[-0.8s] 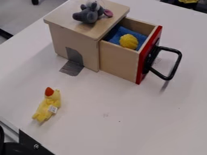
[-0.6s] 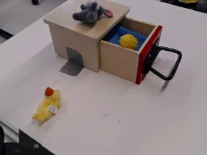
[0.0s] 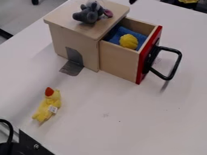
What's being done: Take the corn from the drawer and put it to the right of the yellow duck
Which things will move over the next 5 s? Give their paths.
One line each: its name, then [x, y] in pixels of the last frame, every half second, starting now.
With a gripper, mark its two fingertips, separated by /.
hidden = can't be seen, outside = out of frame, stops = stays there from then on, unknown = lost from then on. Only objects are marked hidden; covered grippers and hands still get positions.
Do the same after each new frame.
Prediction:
yellow toy corn cob: [130, 44] [130, 44] [130, 44] [132, 45] [137, 36] [141, 31] [131, 46] [116, 72] [111, 89] [106, 107] [101, 116]
black robot gripper: [110, 0]/[131, 4] [117, 24]/[139, 30] [116, 37]/[136, 45] [119, 42]/[134, 50] [124, 32]/[139, 39] [125, 25]/[140, 33] [113, 39]/[127, 50] [97, 63]/[112, 76] [91, 77]/[109, 90] [86, 91]/[107, 105] [80, 94]/[103, 108]

